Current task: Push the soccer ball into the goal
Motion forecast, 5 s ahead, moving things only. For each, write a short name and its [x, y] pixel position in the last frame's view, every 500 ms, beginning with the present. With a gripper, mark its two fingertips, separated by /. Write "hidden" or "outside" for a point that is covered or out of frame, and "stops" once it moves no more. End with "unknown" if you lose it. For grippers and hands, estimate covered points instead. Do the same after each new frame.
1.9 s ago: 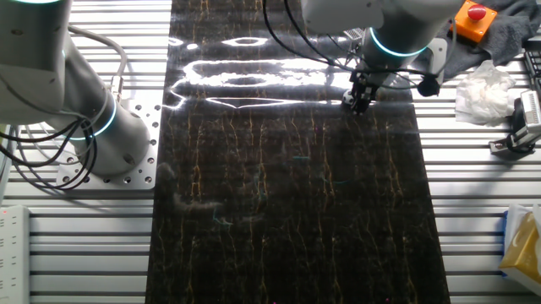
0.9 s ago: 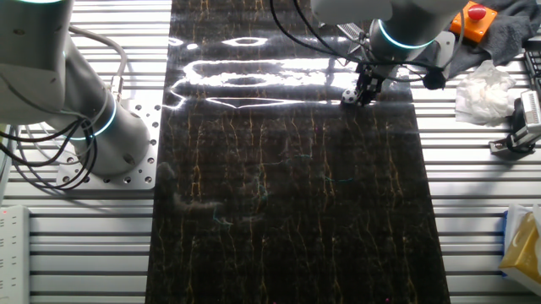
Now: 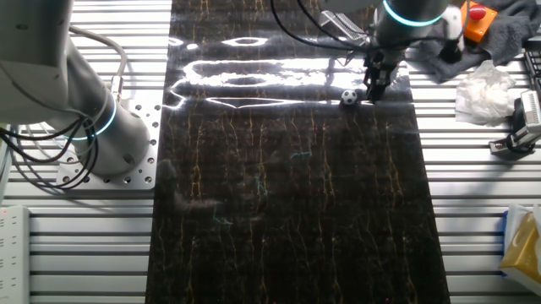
gripper: [369, 72]/[371, 101] [374, 84]/[386, 110] [375, 92]/[393, 116] [375, 91]/[392, 118] [378, 90]/[389, 119] [379, 90]/[388, 120] [380, 89]/[387, 120] [380, 89]/[386, 120] [380, 89]/[386, 120] [380, 89]/[387, 120] [381, 92]/[384, 124]

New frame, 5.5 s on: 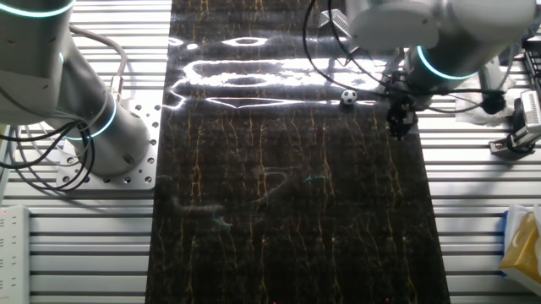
gripper: [386, 101]/[391, 133] [384, 99]/[389, 131] [383, 99]/[387, 131] [381, 98]/[387, 129] [379, 99]/[387, 129] [378, 100]/[390, 129] [379, 104]/[387, 126] [378, 103]/[386, 126] [368, 99]/[379, 129] [355, 95]/[364, 126] [348, 85]/[355, 115]

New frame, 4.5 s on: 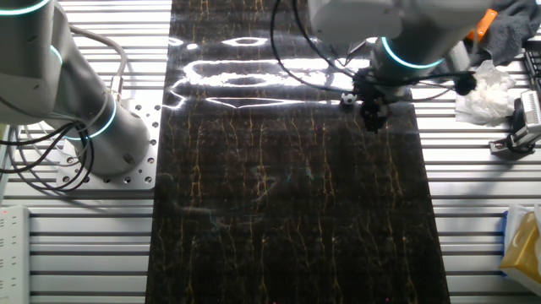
small black and white soccer ball: [349, 97] [349, 97] [349, 97] [349, 97] [348, 94] [347, 90] [347, 89] [347, 88] [346, 81] [345, 71] [344, 64]
gripper: [355, 95]/[364, 126] [348, 85]/[355, 116] [345, 79]/[351, 109] [349, 74]/[354, 103] [350, 63]/[354, 92] [351, 59]/[354, 88] [349, 64]/[353, 89] [347, 66]/[351, 96] [344, 61]/[347, 90] [346, 47]/[349, 82] [345, 48]/[348, 81]

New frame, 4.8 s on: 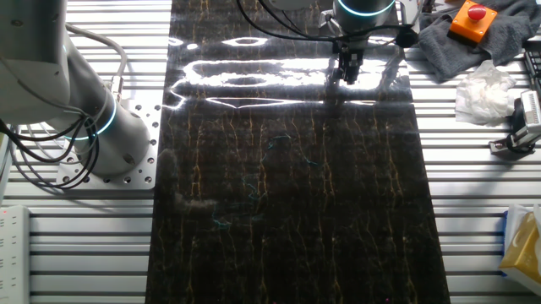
gripper: [345, 48]/[348, 81] [345, 48]/[348, 81] [345, 48]/[348, 81] [345, 48]/[348, 81] [345, 48]/[348, 81] [345, 50]/[349, 79] [342, 51]/[351, 79] [341, 52]/[351, 80] [335, 48]/[343, 81] [334, 35]/[339, 73] [336, 25]/[340, 63]

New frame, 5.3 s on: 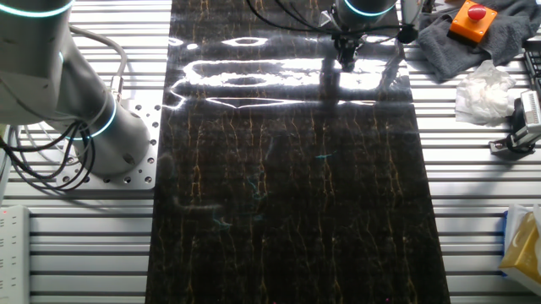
small black and white soccer ball: [346, 58] [350, 57] [352, 57] [353, 57] [353, 57] [348, 60] [336, 68] [325, 78] [317, 83] stops
gripper: [336, 22]/[340, 60] [344, 26]/[349, 56] [353, 26]/[361, 55] [361, 24]/[370, 60] [364, 21]/[370, 60] [357, 21]/[360, 59] [349, 18]/[353, 56] [341, 23]/[349, 59] [332, 29]/[342, 61] [315, 34]/[329, 67] [308, 46]/[323, 79]

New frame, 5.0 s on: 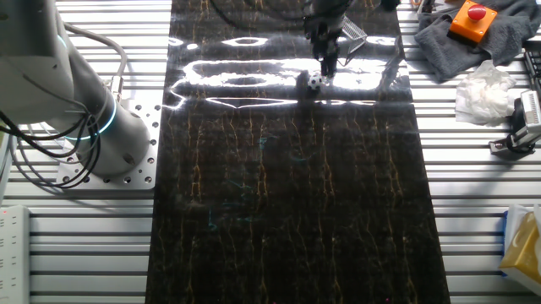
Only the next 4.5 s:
small black and white soccer ball: [314, 82] [314, 82] [314, 82] [313, 80] [310, 71] [307, 68] [308, 69] [308, 69] [307, 66] [307, 61]
gripper: [309, 45]/[323, 79] [304, 52]/[319, 86] [305, 61]/[317, 92] [315, 46]/[324, 83] [319, 41]/[329, 77] [314, 35]/[322, 72] [308, 36]/[314, 70] [306, 39]/[311, 69] [305, 40]/[310, 69] [312, 38]/[317, 67]

